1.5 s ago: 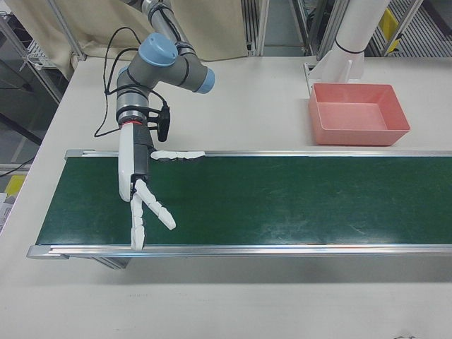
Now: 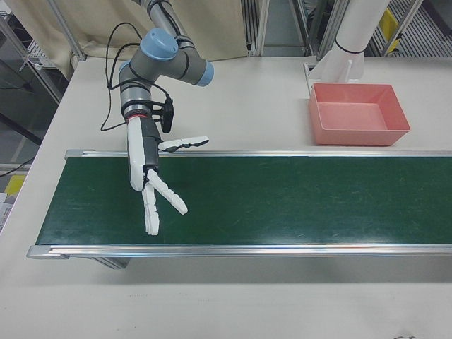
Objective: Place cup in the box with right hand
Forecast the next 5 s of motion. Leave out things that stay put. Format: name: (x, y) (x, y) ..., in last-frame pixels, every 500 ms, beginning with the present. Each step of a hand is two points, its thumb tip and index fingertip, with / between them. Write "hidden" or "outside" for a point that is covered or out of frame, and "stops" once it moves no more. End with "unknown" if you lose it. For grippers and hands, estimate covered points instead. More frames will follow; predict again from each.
blue plastic cup: hidden hidden hidden hidden hidden hidden (376, 180) (335, 180) (288, 180) (247, 180) (211, 179)
white robot hand: (208, 139)/(186, 213) (208, 135)/(187, 212) (207, 133)/(188, 211) (210, 138)/(191, 213) (213, 142)/(195, 213) (216, 145)/(199, 214) (219, 147)/(204, 214) (222, 146)/(209, 214) (226, 144)/(214, 214) (227, 152)/(218, 210) (225, 169)/(221, 203)

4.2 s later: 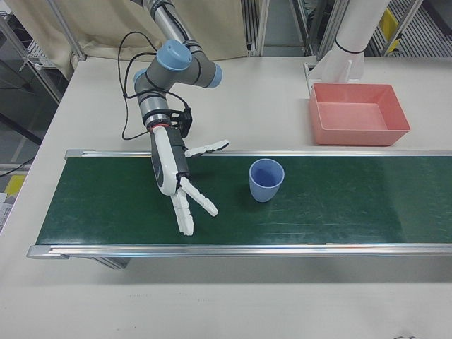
blue plastic cup: (266, 180) (230, 180) (222, 165) (263, 123) (304, 81) (334, 70) (364, 59) (353, 85) (337, 115) (335, 119) (333, 122)
white robot hand: (228, 143)/(216, 214) (226, 160)/(219, 207) (236, 154)/(239, 185) (267, 108)/(290, 138) (299, 61)/(341, 91) (333, 51)/(371, 80) (367, 41)/(401, 68) (372, 39)/(404, 70) (373, 37)/(403, 73) (279, 85)/(274, 139) (197, 128)/(160, 198)

